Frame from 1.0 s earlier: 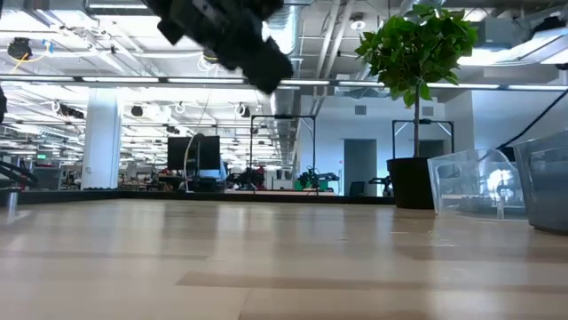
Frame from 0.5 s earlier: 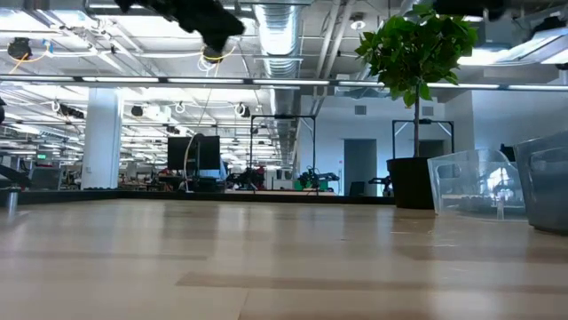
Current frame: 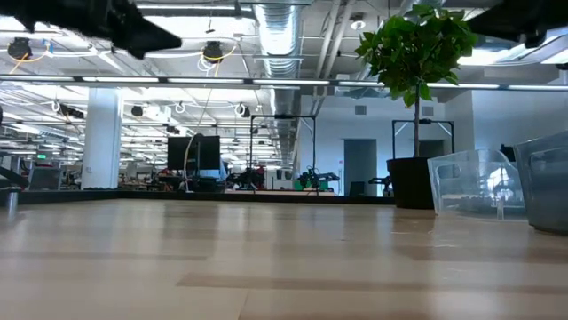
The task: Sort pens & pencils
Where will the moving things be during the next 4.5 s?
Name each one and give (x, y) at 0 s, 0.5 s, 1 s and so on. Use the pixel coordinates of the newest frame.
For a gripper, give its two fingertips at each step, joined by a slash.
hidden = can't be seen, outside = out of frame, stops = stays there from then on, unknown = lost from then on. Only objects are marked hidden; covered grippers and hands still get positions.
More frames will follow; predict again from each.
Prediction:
robot's left gripper: (183, 40)/(183, 39) (155, 50)/(154, 49) (153, 72)/(152, 71) (149, 60)/(148, 59) (157, 78)/(157, 77) (157, 94)/(157, 93) stops
robot's right gripper: (468, 29)/(471, 34) (459, 42)/(463, 47) (444, 63)/(448, 68) (440, 70)/(443, 74) (440, 84)/(445, 86) (439, 91)/(444, 92) stops

